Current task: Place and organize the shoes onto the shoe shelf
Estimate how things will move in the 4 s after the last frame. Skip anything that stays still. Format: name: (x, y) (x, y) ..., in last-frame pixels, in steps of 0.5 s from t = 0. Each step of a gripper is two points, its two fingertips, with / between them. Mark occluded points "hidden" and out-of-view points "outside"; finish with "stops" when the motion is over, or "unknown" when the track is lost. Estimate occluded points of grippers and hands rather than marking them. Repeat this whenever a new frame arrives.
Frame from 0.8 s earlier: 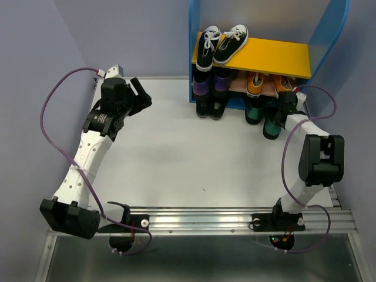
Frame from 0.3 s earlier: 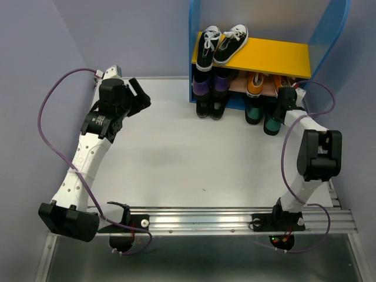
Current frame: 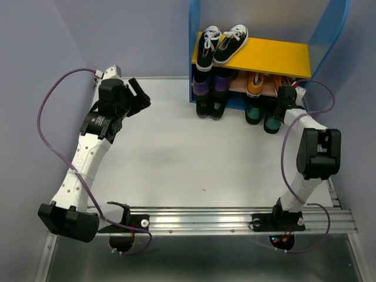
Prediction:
robot's right gripper: (281, 116)/(281, 116) (281, 113)/(281, 113) (278, 105)/(284, 109) (278, 110)/(284, 115) (280, 114)/(280, 114) (285, 108)/(285, 108) (285, 106)/(285, 106) (278, 102)/(292, 113) (283, 108)/(299, 121)

